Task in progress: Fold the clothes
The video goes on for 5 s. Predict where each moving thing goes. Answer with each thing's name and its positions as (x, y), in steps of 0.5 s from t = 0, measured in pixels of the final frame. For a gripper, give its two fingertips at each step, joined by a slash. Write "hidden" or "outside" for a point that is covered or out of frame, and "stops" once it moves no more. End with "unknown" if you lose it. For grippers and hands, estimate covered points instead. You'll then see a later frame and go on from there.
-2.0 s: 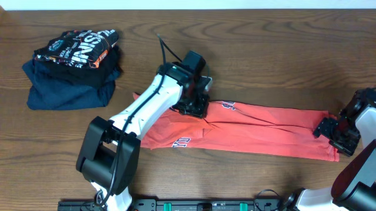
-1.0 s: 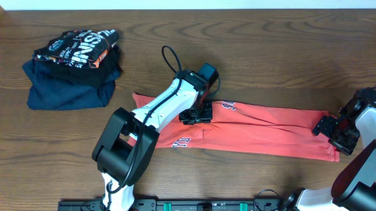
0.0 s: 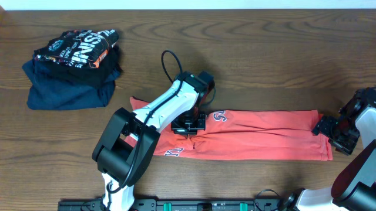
red printed t-shirt: (229, 134) (228, 134) (228, 135) (227, 136) (241, 133) (247, 133) (234, 133) (230, 134) stops
robot's left gripper: (188, 138)/(189, 138) (186, 137)/(191, 137) (177, 129)/(196, 129) (166, 125)/(185, 123) (153, 118)/(172, 114) (145, 114)/(164, 110) stops
robot's right gripper: (316, 134)/(337, 148) (313, 131)/(333, 143) (307, 136)/(326, 146) (315, 139)/(317, 141) (328, 135)/(328, 135) (352, 121)/(352, 121) (294, 114)/(295, 114) (267, 135)/(268, 135) (257, 130)/(263, 130) (258, 128)/(267, 128) (279, 121)/(292, 122)

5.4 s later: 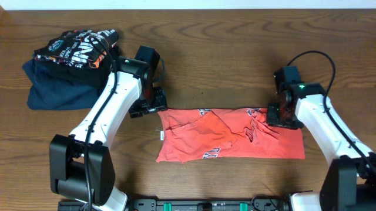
robot's left gripper: (143, 115)/(162, 110) (143, 115)/(162, 110) (143, 115)/(162, 111) (143, 115)/(162, 111) (143, 115)/(162, 111) (143, 115)/(162, 111) (142, 116)/(161, 112) (142, 116)/(162, 112) (146, 120)/(169, 116) (159, 136)/(179, 134) (163, 139)/(182, 137)
robot's right gripper: (272, 122)/(283, 124) (255, 119)/(263, 121) (278, 122)/(289, 124) (280, 138)/(291, 140) (242, 136)/(251, 135) (241, 138)/(251, 137) (240, 140)/(252, 140) (238, 133)/(253, 133) (251, 115)/(269, 114) (261, 116)/(280, 116) (262, 116)/(280, 116)

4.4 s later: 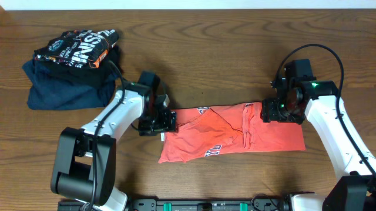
red printed t-shirt: (231, 131) (231, 131) (231, 131) (232, 130) (216, 123) (203, 114) (217, 115) (228, 119) (232, 122) (232, 121) (230, 119)
robot's left gripper: (157, 134)/(178, 132) (163, 140)/(182, 137) (164, 139)/(183, 133) (175, 130)/(181, 128) (169, 118)/(170, 117) (146, 90)/(147, 90) (197, 84)/(197, 84) (232, 99)/(233, 99) (237, 106)/(238, 106) (238, 110)/(240, 110) (220, 105)/(239, 111)
robot's right gripper: (261, 116)/(280, 116) (262, 116)/(280, 116) (262, 116)/(280, 117) (264, 116)/(283, 117) (264, 115)/(283, 116) (278, 115)/(298, 119) (284, 119)/(304, 123) (284, 122)/(304, 127) (284, 123)/(305, 127) (284, 123)/(305, 128) (281, 122)/(302, 126)

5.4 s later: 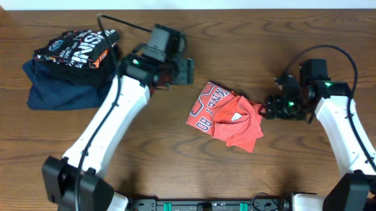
red printed t-shirt: (227, 117) (227, 117) (227, 117) (227, 117) (227, 117) (227, 117) (231, 117) (236, 118) stops
robot's left gripper: (170, 72)/(189, 71) (169, 82)/(186, 80) (169, 82)/(186, 80) (168, 84)/(186, 81) (168, 84)/(186, 82) (168, 84)/(186, 82) (168, 85)/(186, 83) (171, 86)/(189, 84) (179, 91)/(197, 90) stops
robot's right gripper: (256, 110)/(274, 111) (237, 109)/(252, 107) (231, 107)/(245, 106) (234, 107)/(247, 109) (233, 102)/(246, 106) (252, 111)/(252, 111) (275, 117)/(282, 120) (278, 116)/(289, 119) (238, 118)/(251, 120) (228, 126)/(240, 127) (238, 131)/(238, 131)

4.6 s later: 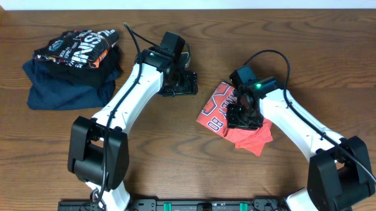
red printed t-shirt: (237, 118) (237, 118) (241, 121) (241, 121) (241, 121) (244, 122) (246, 124) (243, 123) (240, 123) (241, 126) (243, 129)
robot's left gripper: (179, 91)/(197, 90) (179, 92)/(197, 91) (179, 92)/(197, 91) (181, 88)/(199, 87) (208, 75)/(225, 77) (215, 97)/(231, 100) (197, 126)/(214, 127) (189, 95)/(215, 97) (206, 80)/(226, 87) (218, 95)/(234, 100) (236, 111)/(246, 114)
robot's right gripper: (228, 126)/(239, 127) (241, 134)/(241, 134) (272, 138)/(281, 138) (263, 125)/(275, 127) (259, 124)/(270, 126) (265, 135)/(274, 137) (272, 106)/(283, 109) (277, 93)/(292, 95) (297, 92)/(317, 96) (299, 98)/(318, 102) (298, 100)/(317, 105)

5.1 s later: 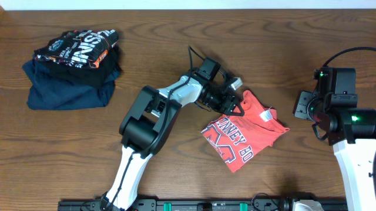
red printed t-shirt: (244, 130) (238, 121) (190, 56) (117, 29) (78, 34) (74, 40) (70, 46) stops
robot's left gripper: (238, 113)/(243, 114) (232, 103)/(232, 103) (188, 41)/(188, 41) (106, 11)/(106, 10) (49, 20)/(50, 19) (39, 44)/(57, 34) (49, 32)/(74, 20) (119, 83)/(147, 80) (108, 85)/(141, 85) (92, 92)/(130, 92) (92, 92)/(129, 93)
robot's right gripper: (298, 100)/(317, 105) (298, 101)/(317, 105) (299, 101)/(317, 105) (299, 101)/(317, 105) (300, 102)/(317, 106) (299, 101)/(319, 106) (292, 74)/(325, 83) (304, 62)/(335, 73) (325, 91)/(360, 107) (313, 116)/(346, 132) (305, 134)/(337, 150)

